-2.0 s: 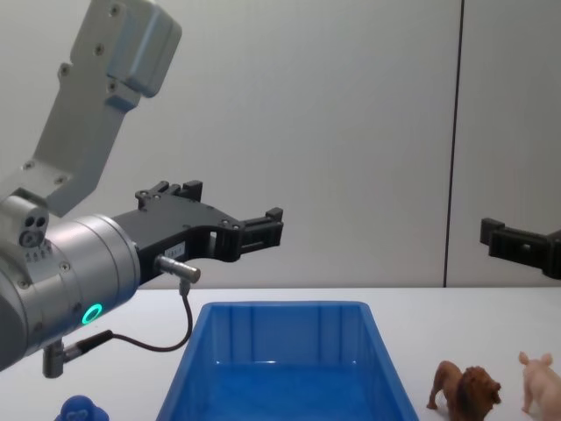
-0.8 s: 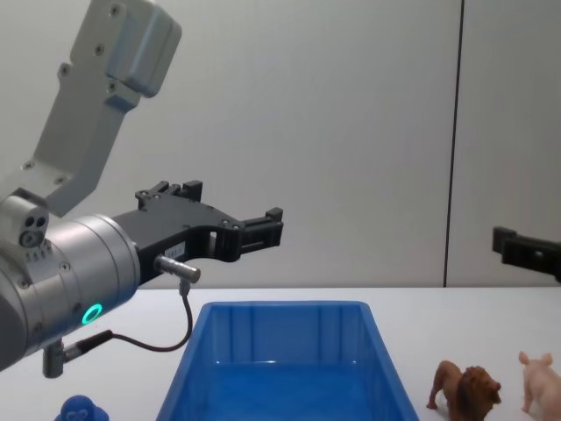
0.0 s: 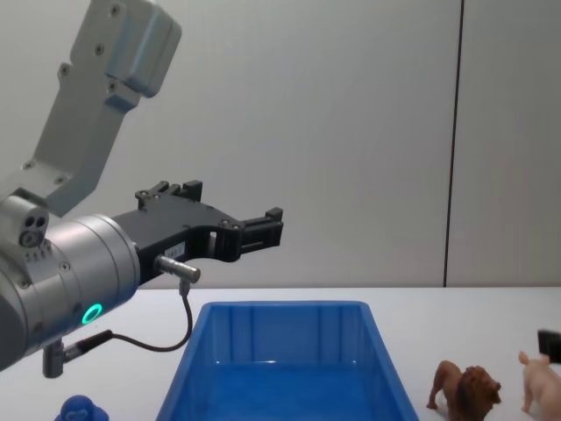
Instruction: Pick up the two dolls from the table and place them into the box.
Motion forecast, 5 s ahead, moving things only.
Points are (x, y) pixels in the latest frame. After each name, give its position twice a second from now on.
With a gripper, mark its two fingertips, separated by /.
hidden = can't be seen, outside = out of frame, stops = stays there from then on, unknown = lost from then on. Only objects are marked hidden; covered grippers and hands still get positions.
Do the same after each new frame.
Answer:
pink toy pig: (545, 389) (545, 389) (546, 385) (546, 381) (547, 377) (522, 317) (460, 269) (367, 302) (268, 383) (228, 416) (228, 416)
right gripper: (546, 342)/(559, 322) (542, 375)/(559, 352) (543, 385)/(559, 365) (544, 396)/(559, 379) (545, 407)/(559, 393) (514, 345)/(542, 335) (451, 297)/(484, 289) (382, 284)/(425, 273) (323, 289)/(381, 273) (334, 300)/(399, 282) (391, 317)/(458, 298)

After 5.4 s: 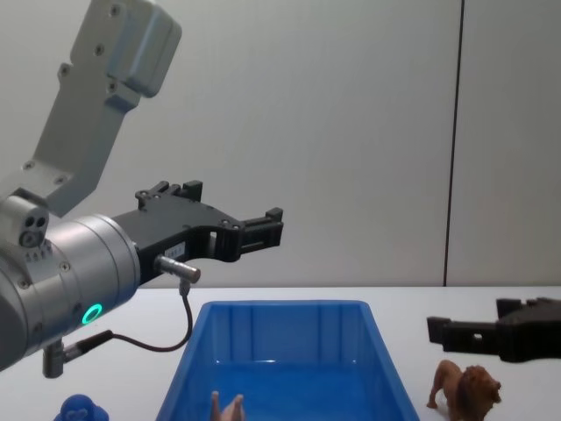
brown toy lion: (465, 392) (465, 392) (465, 392) (464, 371) (442, 314) (380, 279) (319, 354) (297, 403) stops
left gripper: (194, 191)/(274, 219) (194, 191)/(274, 219) (194, 191)/(274, 219) (194, 191)/(274, 219) (194, 191)/(274, 219) (194, 191)/(274, 219) (194, 191)/(274, 219) (194, 192)/(274, 220) (194, 193)/(274, 222) (172, 207)/(252, 237) (111, 253)/(192, 284)
right gripper: (437, 330)/(506, 310) (451, 358)/(507, 341) (465, 385)/(509, 371) (469, 374)/(505, 361) (447, 315)/(482, 303) (386, 266)/(420, 255) (340, 272)/(389, 258) (359, 292)/(420, 276) (413, 310)/(477, 293) (439, 319)/(503, 301) (445, 321)/(510, 303)

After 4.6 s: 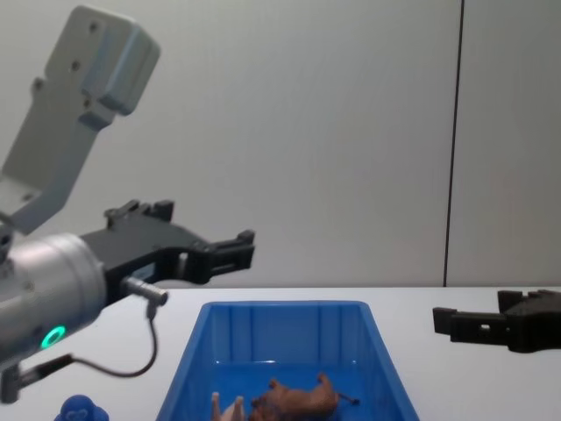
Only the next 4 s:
blue toy monkey: (82, 416) (82, 416) (82, 416) (82, 416) (82, 416) (86, 402) (121, 376) (198, 365) (259, 357)
left gripper: (166, 210)/(246, 241) (98, 263)/(179, 294) (42, 319)/(124, 351) (35, 369)/(113, 400) (50, 396)/(113, 419) (69, 394)/(113, 407) (107, 350)/(151, 366) (187, 290)/(239, 315) (252, 243)/(309, 275)

